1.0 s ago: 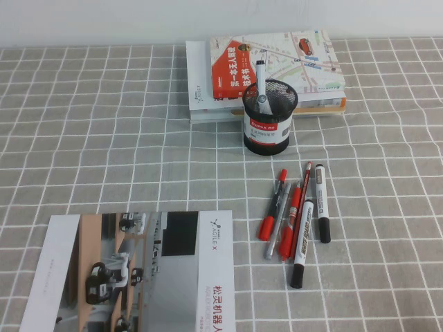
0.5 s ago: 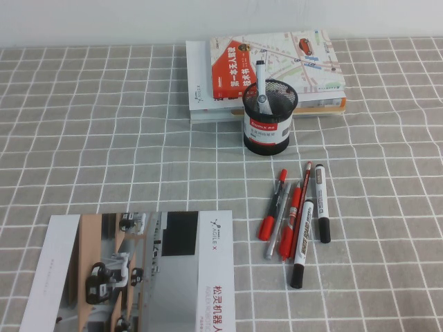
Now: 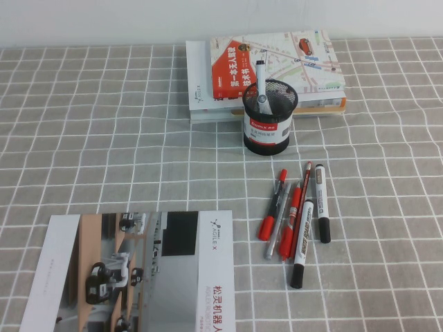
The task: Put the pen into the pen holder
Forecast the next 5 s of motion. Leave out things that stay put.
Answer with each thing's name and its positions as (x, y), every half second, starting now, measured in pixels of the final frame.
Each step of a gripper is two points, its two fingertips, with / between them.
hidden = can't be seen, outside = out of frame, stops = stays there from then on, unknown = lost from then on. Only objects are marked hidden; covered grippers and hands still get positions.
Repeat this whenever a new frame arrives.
white marker with black cap: (323, 203) (323, 203) (323, 203) (323, 203) (323, 203) (323, 203) (323, 203) (306, 137) (290, 71) (277, 44) (272, 74)
robot's right gripper: outside outside outside outside (344, 182)/(344, 182) (317, 194)/(338, 191) (315, 197)/(329, 195) (321, 74)/(329, 73) (311, 13)/(319, 12) (262, 48)/(271, 45) (289, 20)/(299, 19)

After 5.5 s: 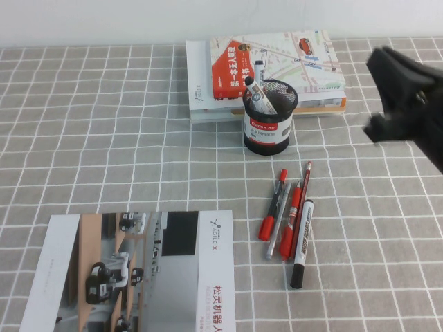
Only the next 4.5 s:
robot's right gripper: (376, 56)/(376, 56) (411, 136)/(411, 136) outside outside outside outside outside outside outside outside

